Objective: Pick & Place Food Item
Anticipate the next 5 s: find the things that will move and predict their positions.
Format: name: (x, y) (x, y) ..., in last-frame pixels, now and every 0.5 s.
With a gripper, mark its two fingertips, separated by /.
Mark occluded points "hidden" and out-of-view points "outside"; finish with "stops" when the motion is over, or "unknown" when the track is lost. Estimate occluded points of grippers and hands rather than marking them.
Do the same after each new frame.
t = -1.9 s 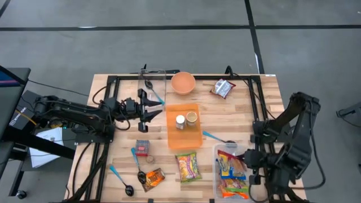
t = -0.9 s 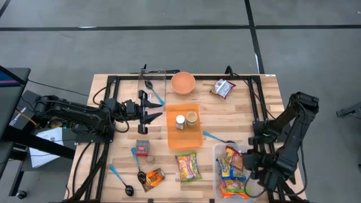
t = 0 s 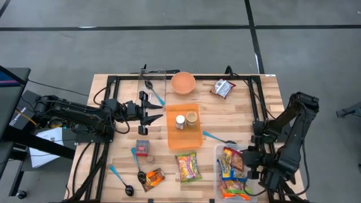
robot's left gripper: (163, 107)/(163, 114) (164, 109)/(164, 115) (160, 104)/(162, 111) (155, 92)/(159, 98) (153, 87)/(157, 93) stops
robot's right gripper: (240, 155)/(240, 151) (234, 143)/(236, 138) (227, 108)/(231, 104) (228, 76)/(233, 74) (211, 90)/(213, 87) (215, 100)/(217, 97) (222, 97)/(224, 94) (225, 95)/(226, 93) (224, 96)/(226, 93) (222, 99)/(224, 96) (221, 98)/(223, 96)

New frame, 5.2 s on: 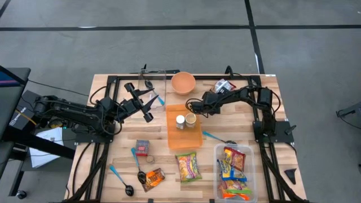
silver and maroon snack packet: (223, 88) (225, 88) (228, 91) (231, 94) hidden (222, 122) (223, 134) (225, 150) (229, 160) (234, 162) (238, 165)
robot's right gripper: (221, 97)/(223, 95) (221, 96)/(223, 94) (225, 96)/(225, 95) (226, 94)/(226, 94) (233, 97)/(233, 97) (231, 113)/(231, 113) (235, 141)/(235, 141) (233, 154)/(233, 154) (235, 154)/(235, 154) (241, 163)/(241, 163) (240, 168)/(240, 168)

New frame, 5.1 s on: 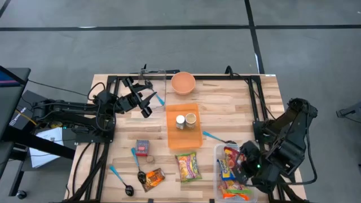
red and yellow snack packet: (235, 158) (235, 158) (235, 158) (235, 158) (235, 158) (234, 155) (233, 152) (232, 149) (232, 149) (232, 149) (234, 153)
silver and maroon snack packet: (239, 166) (238, 168) (236, 170) (235, 172) (234, 174) (233, 170) (231, 166) (230, 164) (231, 164) (233, 164) (235, 167)
clear plastic bin: (235, 174) (235, 174) (235, 174) (235, 174) (235, 174) (234, 171) (234, 168) (233, 165) (233, 165) (233, 165) (235, 169)
robot's right gripper: (241, 170)/(241, 170) (244, 168)/(244, 168) (243, 166)/(243, 166) (241, 180)/(241, 180) (243, 185)/(243, 185) (244, 184)/(244, 184) (244, 177)/(245, 176) (241, 173)/(243, 170) (240, 174)/(242, 171) (242, 185)/(242, 185) (242, 197)/(242, 197)

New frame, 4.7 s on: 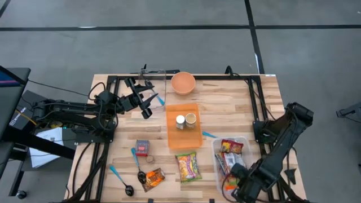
robot's left gripper: (155, 87)/(158, 93) (155, 87)/(158, 93) (155, 87)/(158, 93) (155, 87)/(158, 93) (155, 87)/(158, 93) (156, 87)/(159, 93) (156, 87)/(159, 93) (156, 87)/(159, 93) (156, 87)/(159, 93) (156, 87)/(160, 94) (153, 79)/(157, 84)
robot's right gripper: (244, 188)/(244, 188) (244, 191)/(244, 191) (250, 185)/(250, 185) (245, 183)/(245, 183) (237, 180)/(237, 180) (228, 187)/(228, 187) (224, 190)/(224, 190) (221, 188)/(221, 188) (223, 173)/(223, 173) (210, 159)/(210, 159) (195, 166)/(197, 163)

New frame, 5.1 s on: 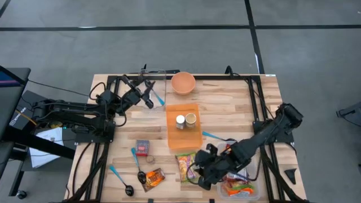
robot's right gripper: (195, 170)/(196, 165) (198, 178)/(198, 171) (196, 179)/(196, 173) (194, 178)/(194, 173) (194, 176)/(195, 171) (192, 175)/(193, 170) (193, 177)/(193, 172) (193, 175)/(193, 175) (191, 170)/(191, 170) (191, 167)/(191, 167) (201, 166)/(201, 166)

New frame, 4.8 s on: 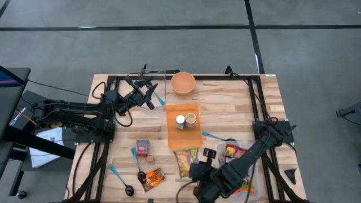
green and pink snack packet: (187, 163) (200, 167) (208, 177) (211, 176) (212, 154) (229, 155) (237, 161) (237, 165) stops
robot's right gripper: (194, 167)/(194, 167) (206, 172)/(206, 172) (216, 184)/(216, 184) (218, 181)/(218, 181) (223, 152)/(223, 152) (241, 151)/(241, 151) (244, 171)/(244, 171) (243, 167)/(243, 167) (242, 169)/(242, 167) (233, 162)/(234, 160) (229, 168)/(229, 167)

